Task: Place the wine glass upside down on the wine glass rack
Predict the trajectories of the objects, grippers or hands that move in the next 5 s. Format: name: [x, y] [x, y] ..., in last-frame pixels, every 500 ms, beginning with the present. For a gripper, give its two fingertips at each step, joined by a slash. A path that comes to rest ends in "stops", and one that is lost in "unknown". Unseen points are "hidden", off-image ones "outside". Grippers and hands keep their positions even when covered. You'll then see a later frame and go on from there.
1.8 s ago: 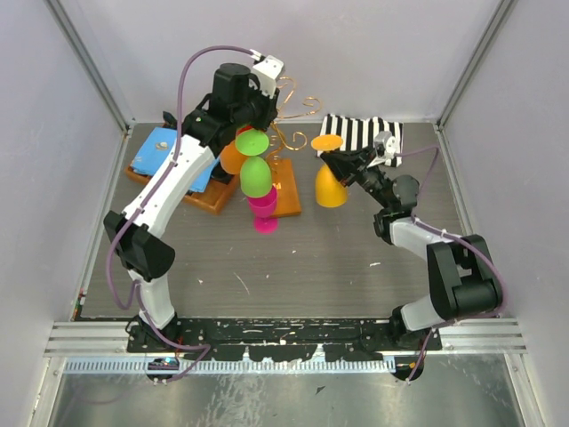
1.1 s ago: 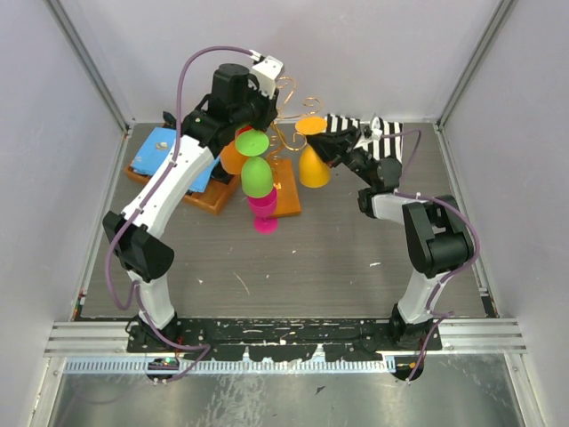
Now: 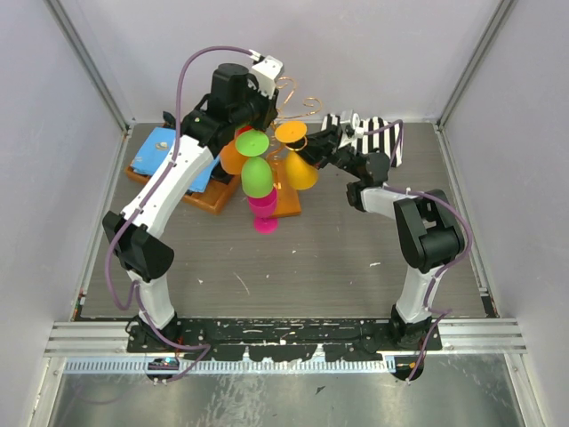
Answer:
robot's left gripper: [270, 109]/[276, 113] [270, 109]/[276, 113] [269, 109]/[275, 113] [270, 110]/[275, 113] [270, 109]/[275, 113] [268, 109]/[277, 114] [265, 102]/[285, 115] [258, 90]/[283, 106] [196, 126]/[228, 142] [167, 186]/[199, 195] [168, 199]/[199, 206]
robot's right gripper: [287, 142]/[288, 140] [287, 145]/[288, 143] [286, 155]/[286, 152] [294, 151]/[295, 149] [292, 144]/[294, 141] [291, 149]/[298, 139] [301, 163]/[314, 148] [312, 179]/[328, 166] [316, 198]/[331, 198] [288, 209]/[304, 213] [276, 195]/[290, 203]

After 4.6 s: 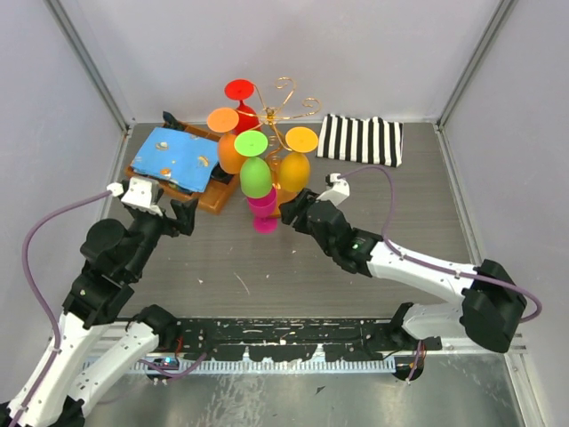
robot's left gripper: [165, 189]/[197, 197] [167, 201]/[198, 208] [169, 203]/[199, 210] [167, 203]/[197, 209] [167, 203]/[197, 209] [168, 203]/[198, 209] [173, 205]/[202, 209] [188, 217]/[215, 222] [223, 234]/[244, 242] [244, 219]/[262, 229] [254, 215]/[269, 226]
robot's right gripper: [284, 205]/[300, 210] [274, 195]/[288, 203] [271, 195]/[282, 201] [273, 197]/[280, 200] [275, 197]/[279, 199] [279, 200]/[283, 201] [276, 199]/[287, 203] [282, 206]/[298, 208] [300, 220]/[320, 219] [299, 232]/[317, 228] [308, 220]/[312, 221]

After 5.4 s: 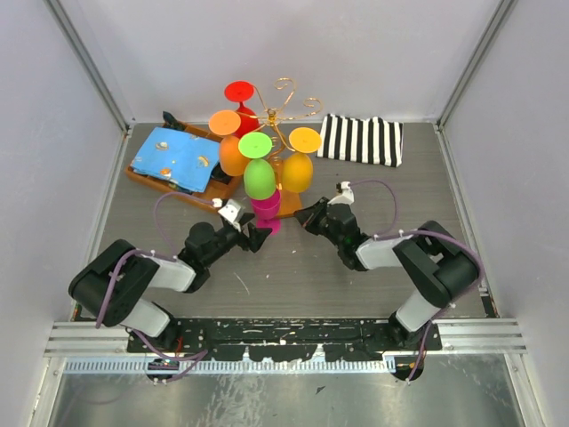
pink wine glass: [266, 208] [266, 208] [266, 208] [264, 209] [261, 210] [258, 211] [255, 212] [253, 213] [247, 218] [244, 220] [243, 222]
robot's left gripper: [255, 214]/[271, 226] [254, 212]/[271, 224] [252, 212]/[271, 224] [251, 212]/[269, 224] [250, 212]/[269, 223] [247, 216]/[266, 227] [244, 215]/[264, 227] [240, 218]/[260, 229] [235, 222]/[256, 233] [224, 229]/[246, 236] [211, 241]/[235, 243]
robot's right gripper: [297, 212]/[298, 212] [281, 205]/[281, 206] [267, 207]/[267, 207] [264, 213]/[264, 213] [262, 218]/[262, 218] [262, 222]/[262, 222] [257, 214]/[257, 214] [252, 217]/[252, 217] [246, 226]/[246, 226] [245, 231]/[245, 231] [245, 231]/[245, 231]

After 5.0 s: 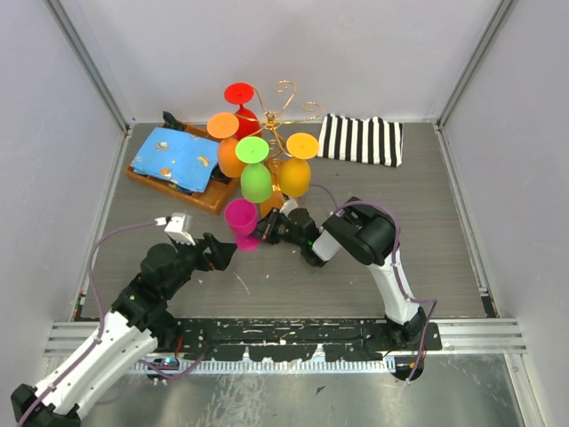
pink wine glass: [243, 222] [239, 228] [237, 238] [235, 241] [232, 243] [232, 240] [250, 243] [265, 246] [265, 245] [269, 242] [284, 253]
robot's left gripper: [211, 241]/[235, 243] [192, 232]/[219, 227] [199, 233]/[224, 227] [206, 235]/[222, 233] [214, 234]/[214, 234] [211, 230]/[211, 230] [242, 237]/[242, 237] [248, 232]/[248, 232] [250, 231]/[250, 231] [236, 224]/[258, 235] [217, 215]/[242, 237]
robot's right gripper: [245, 231]/[245, 231] [243, 237]/[243, 237] [240, 246]/[241, 246] [247, 246]/[247, 246] [263, 255]/[264, 255] [282, 249]/[287, 250] [294, 245]/[302, 247] [295, 256]/[301, 259] [292, 252]/[294, 252] [298, 248]/[298, 248] [339, 226]/[340, 226]

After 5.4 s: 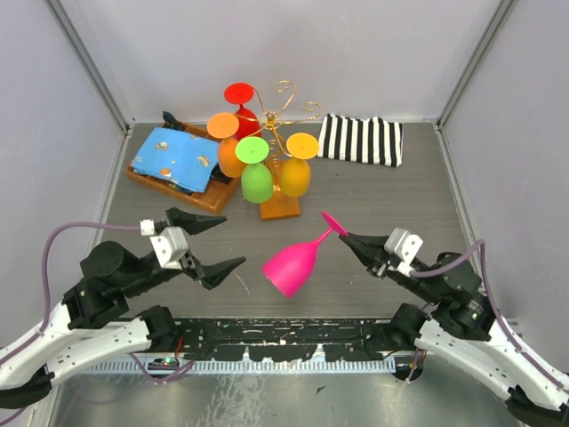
pink wine glass: [298, 262] [289, 298] [284, 318] [284, 309] [284, 292] [280, 273] [277, 261] [278, 254] [279, 254] [277, 255] [285, 255]
robot's left gripper: [229, 220]/[247, 256] [269, 242]/[272, 271] [278, 250]/[278, 267] [278, 266]/[278, 266] [265, 251]/[265, 251] [260, 239]/[260, 239] [257, 233]/[257, 233] [256, 222]/[256, 222] [258, 222]/[258, 222] [257, 223]/[257, 223] [255, 219]/[258, 229]
robot's right gripper: [339, 233]/[339, 232] [307, 264]/[307, 263] [300, 267]/[300, 266] [296, 268]/[295, 259] [306, 259]/[321, 223] [293, 266]/[312, 248] [293, 243]/[306, 228] [276, 237]/[287, 221] [264, 239]/[272, 229] [262, 233]/[265, 229] [262, 232]/[265, 228]

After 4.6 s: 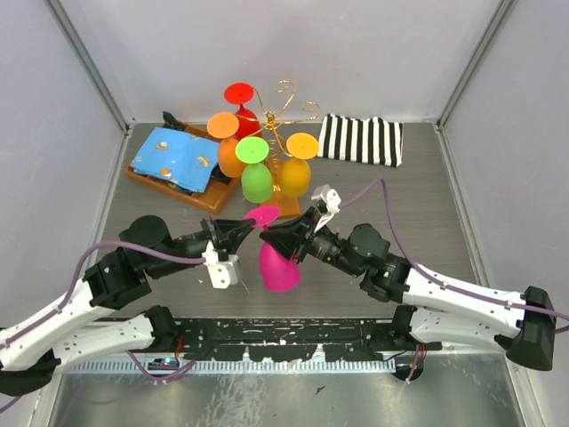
yellow wine glass: [296, 168] [296, 168] [296, 168] [296, 168] [296, 168] [296, 168] [296, 168] [296, 168] [294, 167] [288, 171] [265, 177]
pink wine glass: [276, 255] [289, 255] [301, 255] [313, 255] [325, 254] [330, 255] [332, 257] [333, 258] stops
green wine glass: [256, 172] [256, 172] [256, 172] [256, 172] [256, 172] [256, 172] [256, 172] [256, 171] [254, 171] [249, 170] [233, 161]
orange wine glass: [229, 148] [229, 148] [229, 148] [229, 148] [229, 148] [229, 148] [229, 148] [229, 147] [229, 146] [229, 143] [234, 132]
red wine glass: [244, 114] hidden hidden hidden hidden [244, 114] [244, 114] [244, 113] [244, 112] [251, 112] [276, 118]
robot's left gripper: [257, 223]/[257, 223] [254, 218]/[257, 232] [259, 186]/[269, 208] [266, 133]/[291, 149] [259, 111]/[288, 114] [264, 113]/[286, 113] [262, 111]/[278, 110] [265, 111]/[279, 110] [265, 109]/[271, 109] [268, 113]/[275, 114] [267, 115]/[272, 116]
robot's right gripper: [261, 233]/[264, 229] [263, 231]/[266, 228] [302, 225]/[306, 222] [320, 229]/[324, 227] [324, 232]/[328, 230] [328, 232]/[332, 231] [330, 235]/[334, 233] [330, 235]/[335, 233] stops

